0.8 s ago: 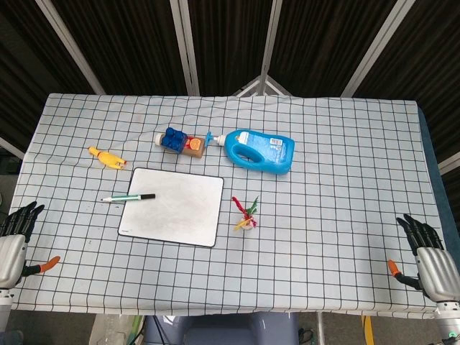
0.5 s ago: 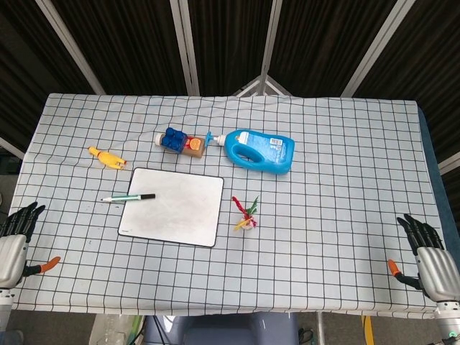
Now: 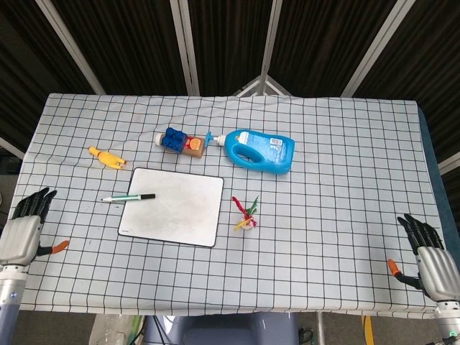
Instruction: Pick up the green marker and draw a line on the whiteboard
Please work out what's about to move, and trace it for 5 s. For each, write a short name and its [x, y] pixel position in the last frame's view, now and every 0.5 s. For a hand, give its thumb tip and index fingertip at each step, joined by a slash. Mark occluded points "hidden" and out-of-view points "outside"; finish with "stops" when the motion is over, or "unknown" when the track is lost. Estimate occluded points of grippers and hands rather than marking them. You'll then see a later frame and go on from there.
green marker with black cap: [128, 198] [128, 198] [129, 198] [130, 197] [130, 197] [146, 188] [165, 183] [183, 192] [191, 196] [191, 196] [185, 193]
left robot hand: [68, 241]/[57, 190] [101, 208]/[98, 188] [131, 200]/[129, 188] [135, 201]/[134, 193] [134, 200]/[133, 193] [150, 190]/[149, 184] [169, 185]/[167, 178] [186, 194]/[185, 187] [194, 198]/[193, 192] [194, 198]/[194, 192] [188, 195]/[187, 190]

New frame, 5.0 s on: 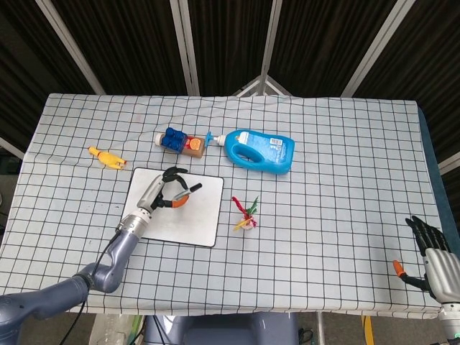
green marker with black cap: [185, 193] [171, 183] [180, 191] [189, 198] [191, 197] [191, 197] [185, 199] [169, 201] [140, 198] [125, 204] [125, 206]
left robot hand: [188, 195]/[187, 190] [174, 184]/[172, 178] [184, 193]/[182, 187] [193, 200]/[191, 194] [195, 200]/[193, 193] [194, 200]/[192, 193] [187, 201]/[186, 195] [172, 203]/[170, 197] [143, 201]/[143, 194] [124, 206]/[122, 200] [116, 212]/[113, 196]

